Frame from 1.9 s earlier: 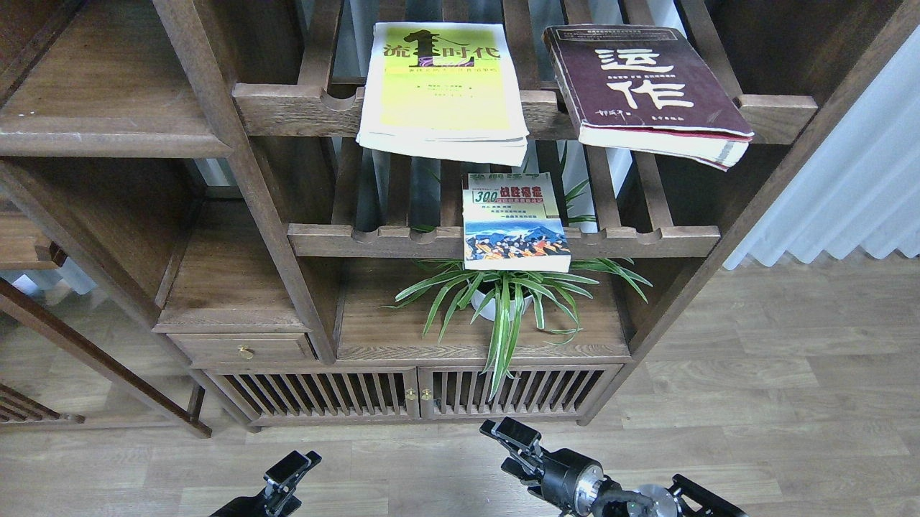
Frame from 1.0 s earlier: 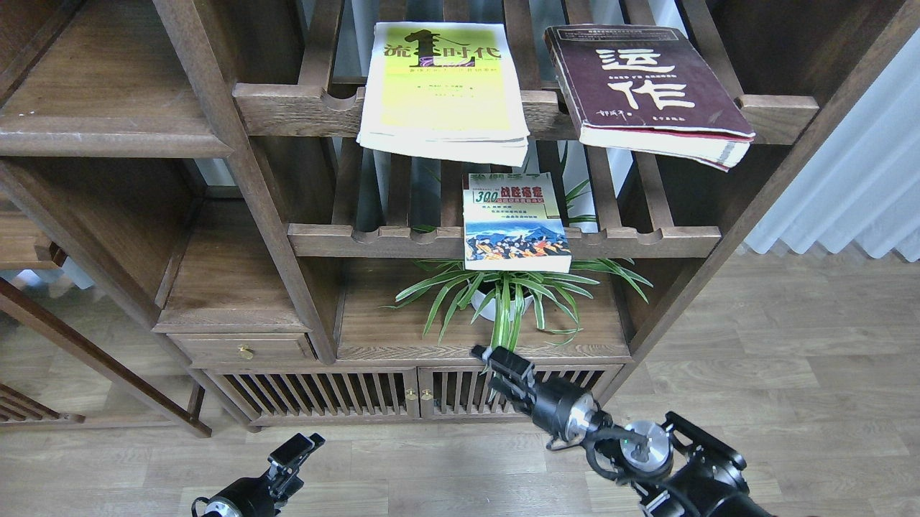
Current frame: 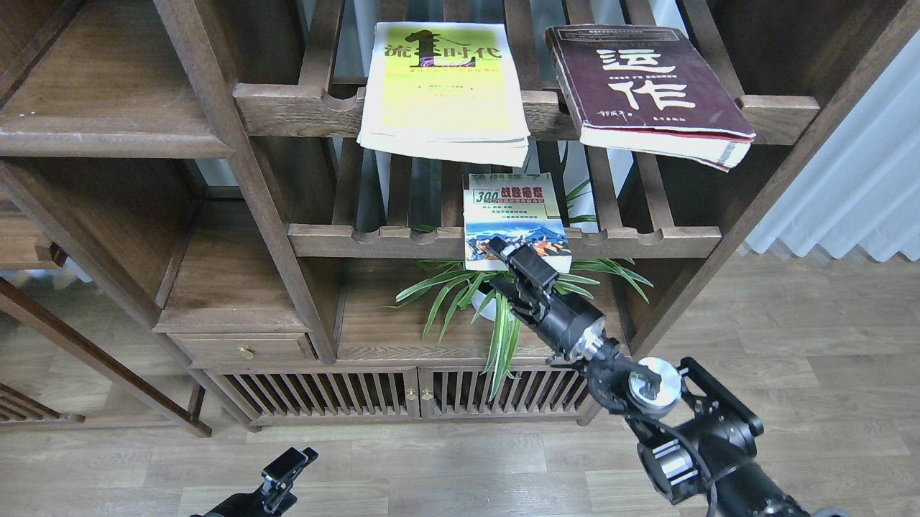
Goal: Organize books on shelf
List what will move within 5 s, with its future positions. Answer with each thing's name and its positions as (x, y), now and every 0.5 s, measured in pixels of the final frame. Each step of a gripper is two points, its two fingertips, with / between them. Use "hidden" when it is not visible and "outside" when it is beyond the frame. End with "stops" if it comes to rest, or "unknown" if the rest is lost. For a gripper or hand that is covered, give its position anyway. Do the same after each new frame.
small book with colorful mountain cover: (515, 221) (515, 214) (521, 199) (531, 209) (542, 293) (516, 384) (490, 403) (471, 407) (455, 415) (450, 405) (446, 395)
robot's left gripper: (292, 459)/(332, 493) (294, 450)/(333, 484) (293, 450)/(333, 484) (295, 444)/(335, 479) (303, 447)/(341, 483) (341, 433)/(377, 474) (385, 435)/(423, 479) (394, 420)/(434, 463) (403, 389)/(443, 433) (421, 375)/(461, 422) (424, 347)/(462, 388)
robot's right gripper: (513, 249)/(469, 285) (518, 223)/(483, 249) (505, 219)/(497, 225) (523, 210)/(521, 212) (538, 349)/(536, 351) (489, 421)/(487, 423) (489, 433)/(487, 435) (479, 437)/(477, 439) (455, 443)/(454, 445) (451, 446)/(449, 448) (432, 440)/(430, 443)

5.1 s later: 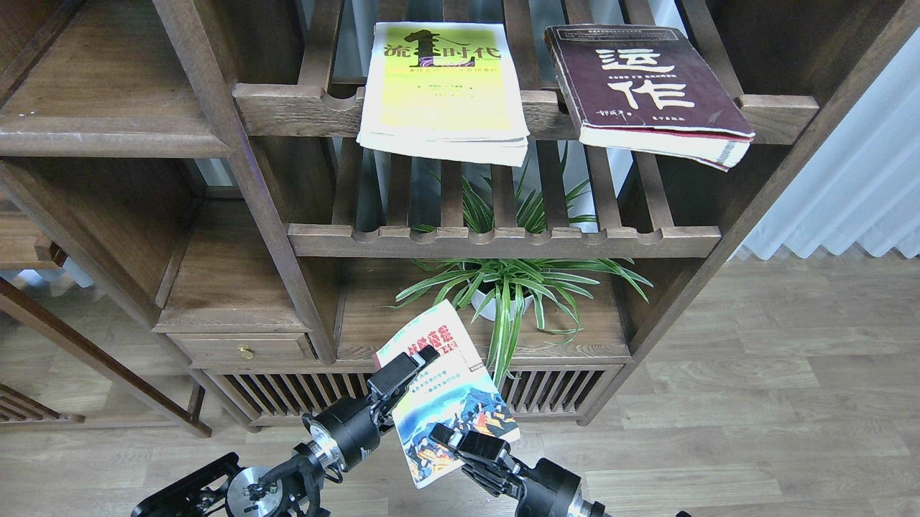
small book with colorful mountain cover: (446, 393) (444, 410) (434, 423) (388, 434) (182, 358) (16, 283) (34, 198) (102, 82) (52, 39) (54, 26) (83, 19)
robot's left gripper: (429, 349)/(461, 384) (450, 387)/(450, 387) (448, 392)/(448, 392) (359, 406)/(360, 406) (165, 391)/(165, 392) outside/(1, 233) (15, 97)/(15, 98) (122, 37)/(123, 38) outside outside outside
robot's right gripper: (429, 441)/(428, 444) (429, 442)/(426, 446) (450, 415)/(416, 474) (466, 406)/(433, 459) (471, 409)/(437, 461) (473, 411)/(439, 463) (474, 412)/(439, 464) (475, 414)/(441, 465) (475, 418)/(441, 470) (476, 424)/(442, 476) (477, 430)/(442, 482)

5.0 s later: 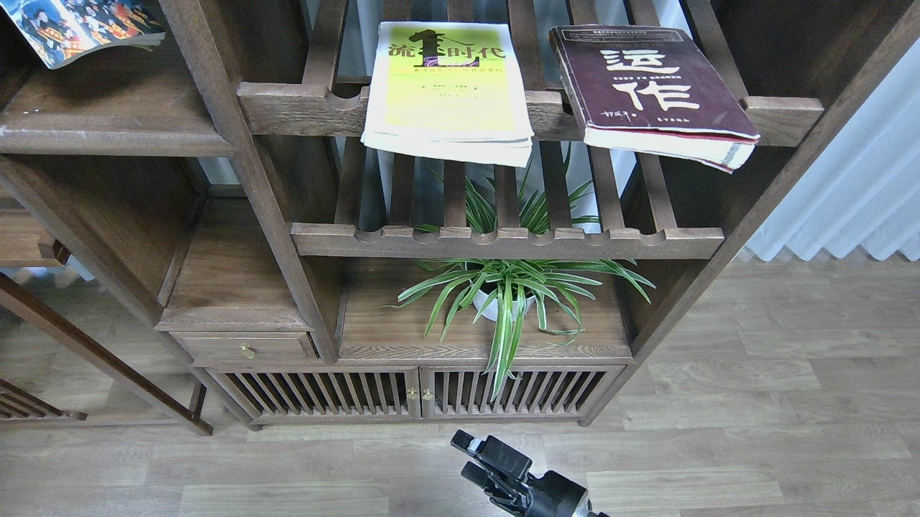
small book with colorful mountain cover: (83, 19) (112, 28) (145, 34) (126, 61) (105, 88) stops
robot's left gripper: outside outside outside outside outside outside outside/(59, 60) outside (126, 323)/(149, 386) (280, 421)/(308, 473) (277, 439)/(305, 490)
robot's right gripper: (477, 430)/(442, 482) (476, 431)/(441, 483) (476, 431)/(441, 483) (478, 436)/(444, 488) (479, 436)/(445, 488) (478, 442)/(445, 495) (479, 441)/(446, 493) (481, 440)/(448, 492) (478, 388)/(441, 437) (496, 291)/(448, 339) (578, 200)/(522, 234)

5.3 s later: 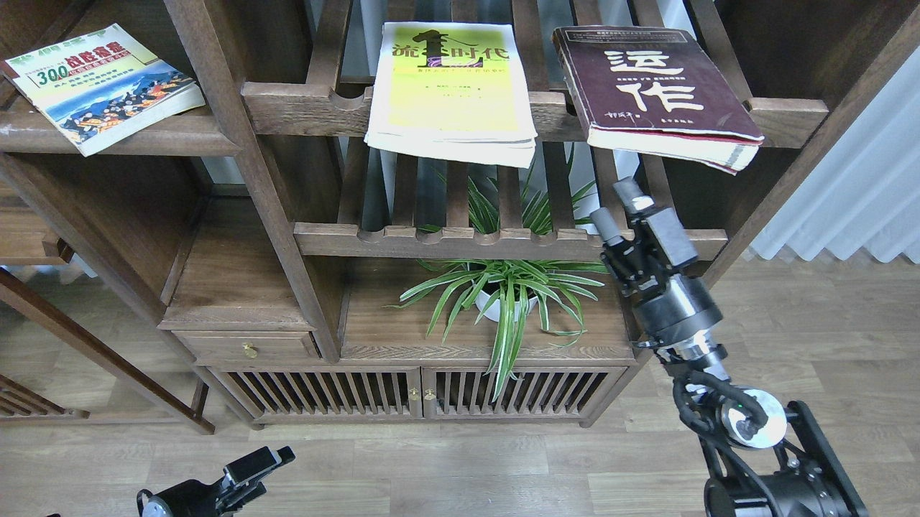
thick maroon book: (648, 92) (648, 92) (652, 92) (653, 90) (646, 80) (657, 64) (687, 48) (746, 151) (722, 294) (650, 365) (603, 349)
robot's left gripper: (271, 448)/(299, 500) (268, 457)/(296, 509) (264, 471)/outside (262, 476)/outside (266, 476)/outside (254, 476)/outside (249, 478)/outside (254, 489)/outside (281, 478)/outside (298, 455)/(333, 499) (365, 397)/(407, 435)
robot's right gripper: (637, 183)/(576, 210) (679, 177)/(610, 205) (689, 135)/(619, 166) (705, 107)/(637, 137) (709, 75)/(649, 101) (679, 56)/(676, 58) (722, 57)/(721, 57) (818, 180)/(818, 180) (722, 319)/(722, 319) (636, 337)/(636, 337) (599, 305)/(599, 305)

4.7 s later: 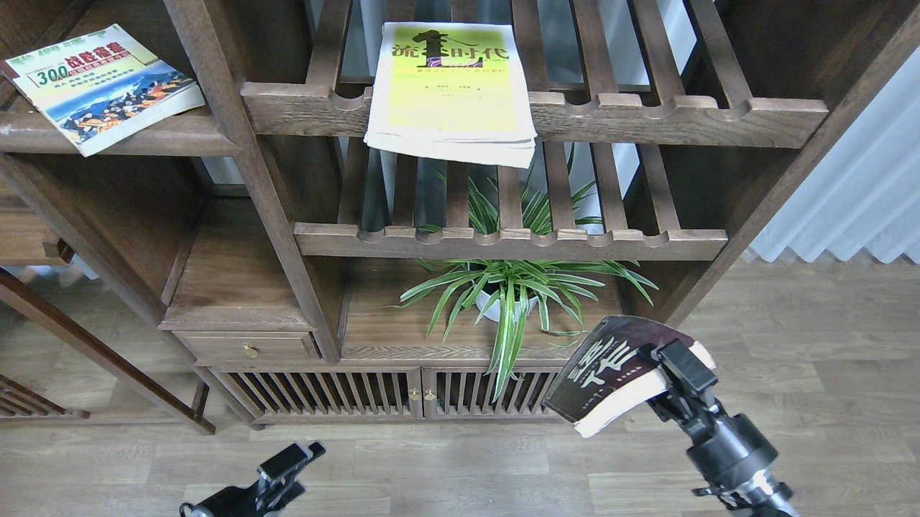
thick maroon book: (625, 372) (590, 335) (569, 330) (561, 313) (512, 318) (486, 317) (473, 312) (463, 334) (344, 378) (158, 358) (71, 250)
robot's left gripper: (317, 429)/(355, 471) (392, 385)/(436, 423) (427, 353)/(477, 387) (439, 362)/(489, 398) (430, 333)/(482, 364) (428, 292)/(459, 306) (425, 292)/(425, 292) (423, 315)/(424, 315) (283, 335)/(283, 336) (140, 312)/(140, 313) (33, 172)/(34, 173)
robot's right gripper: (615, 331)/(615, 331) (587, 290)/(587, 290) (577, 290)/(577, 290) (559, 267)/(559, 267) (512, 281)/(512, 281) (498, 286)/(498, 286) (499, 285)/(493, 289) (523, 291)/(471, 331) (525, 317)/(477, 352) stops

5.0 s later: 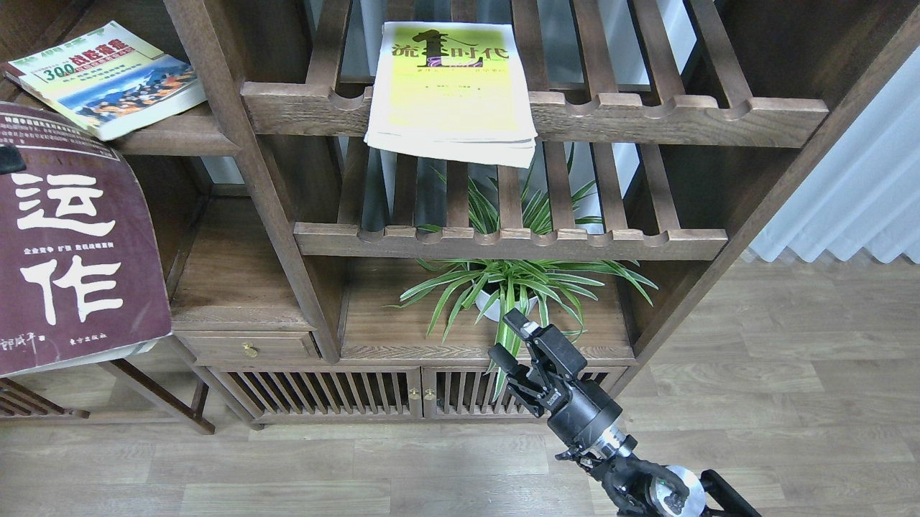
thick maroon book: (65, 240) (44, 163) (30, 77) (71, 18) (100, 12) (108, 22) (136, 47) (157, 48) (144, 53) (151, 50) (158, 47)
robot's left gripper: (30, 165)/(30, 167) outside outside outside outside outside outside outside outside outside outside

